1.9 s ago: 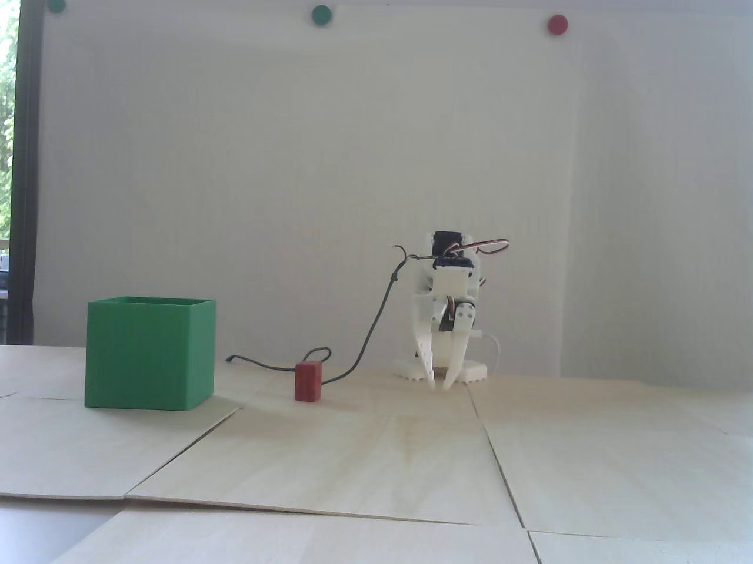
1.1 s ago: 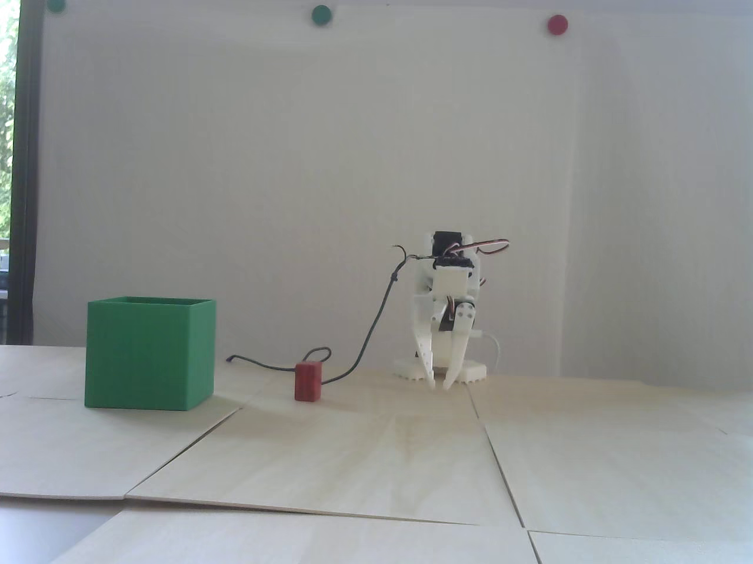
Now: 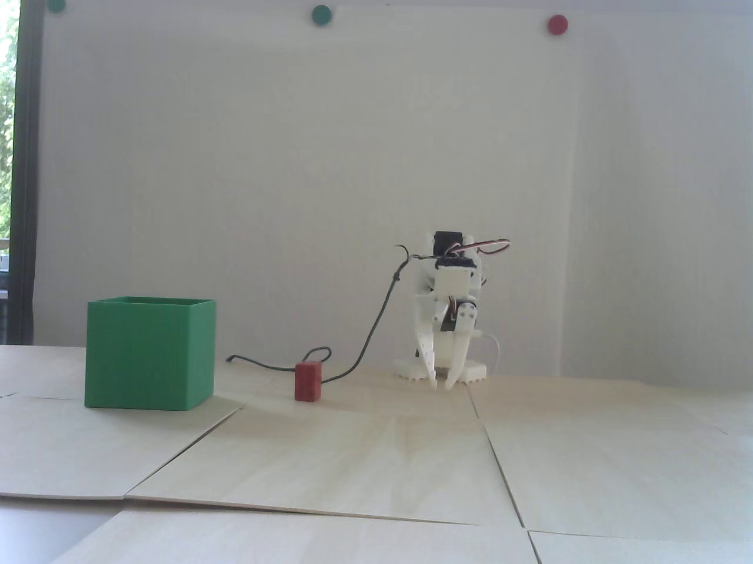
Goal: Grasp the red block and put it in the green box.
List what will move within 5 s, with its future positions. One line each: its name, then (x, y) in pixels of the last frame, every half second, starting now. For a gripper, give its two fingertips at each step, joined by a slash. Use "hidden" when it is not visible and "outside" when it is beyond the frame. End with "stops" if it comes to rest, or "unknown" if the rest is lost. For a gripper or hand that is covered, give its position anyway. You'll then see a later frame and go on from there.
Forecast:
gripper: (443, 379)/(444, 379) (445, 380)/(445, 380) (422, 341)/(422, 341) (384, 295)/(384, 295) (302, 336)/(302, 336) (309, 341)/(310, 341) (309, 343)/(321, 349) (324, 355)/(340, 366) (317, 367)/(330, 377) (312, 370)/(325, 380) (312, 371)/(325, 378)

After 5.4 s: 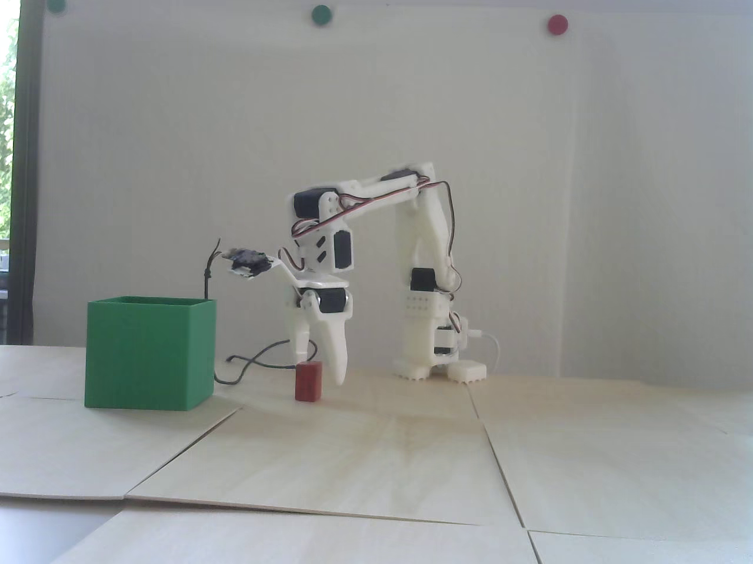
red block: (308, 381) (308, 381) (308, 381) (308, 381) (308, 381) (308, 381) (309, 381) (313, 384) (319, 343) (281, 274) (218, 217)
gripper: (323, 373)/(344, 380) (322, 373)/(334, 377) (323, 373)/(333, 376) (317, 373)/(334, 379) (310, 394)/(322, 402) (309, 396)/(316, 405) (310, 397)/(315, 402) (311, 396)/(313, 398) (315, 371)/(317, 374) (255, 280)/(256, 279) (197, 215)/(197, 211)

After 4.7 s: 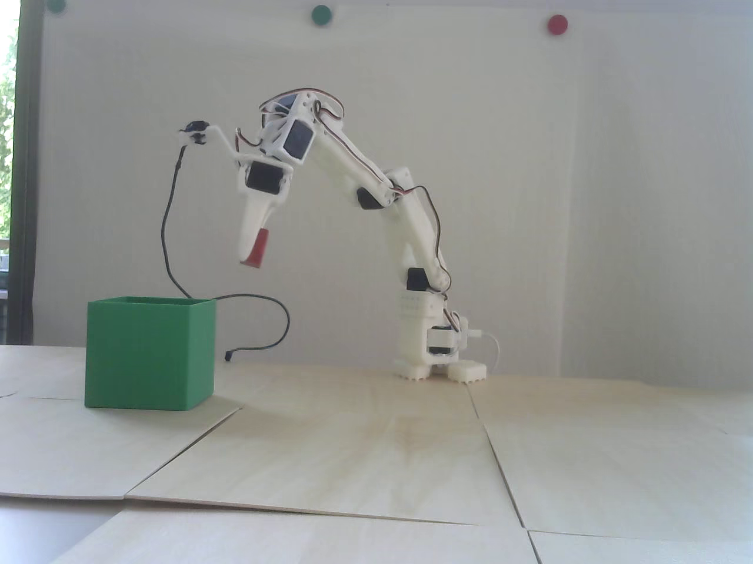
red block: (253, 247) (191, 210) (142, 229) (180, 246) (178, 244) (178, 242) (184, 240) (191, 239) (193, 235) (177, 226) hidden
gripper: (235, 256)/(235, 254) (170, 196)/(170, 191) (111, 224)/(112, 220) (183, 247)/(184, 244) (167, 235)/(169, 232) (155, 241)/(155, 238) (168, 242)/(168, 238) (182, 243)/(183, 239) (171, 230)/(173, 225) (155, 221)/(156, 216) (150, 221)/(151, 215)

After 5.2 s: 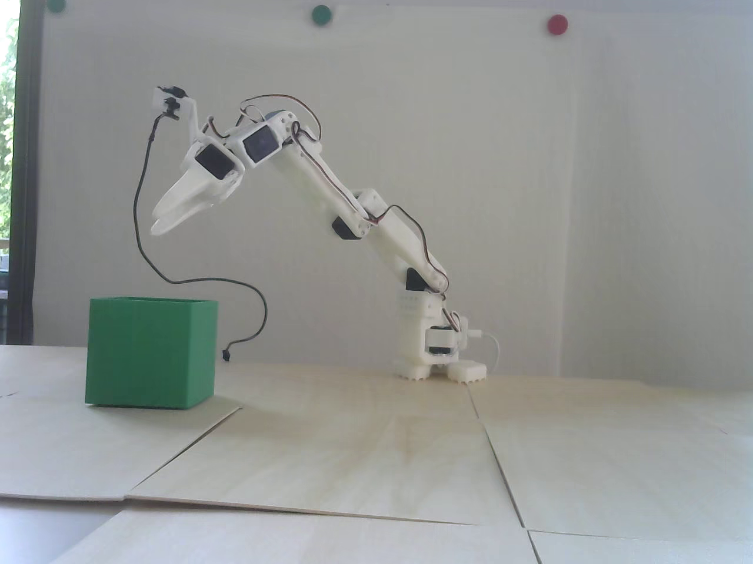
gripper: (149, 221)/(151, 210) (156, 227)/(156, 227) (232, 253)/(232, 253) (263, 203)/(263, 203) (327, 184)/(327, 184) (429, 207)/(429, 207) (426, 278)/(426, 278) (424, 333)/(424, 333) (424, 378)/(424, 378) stops

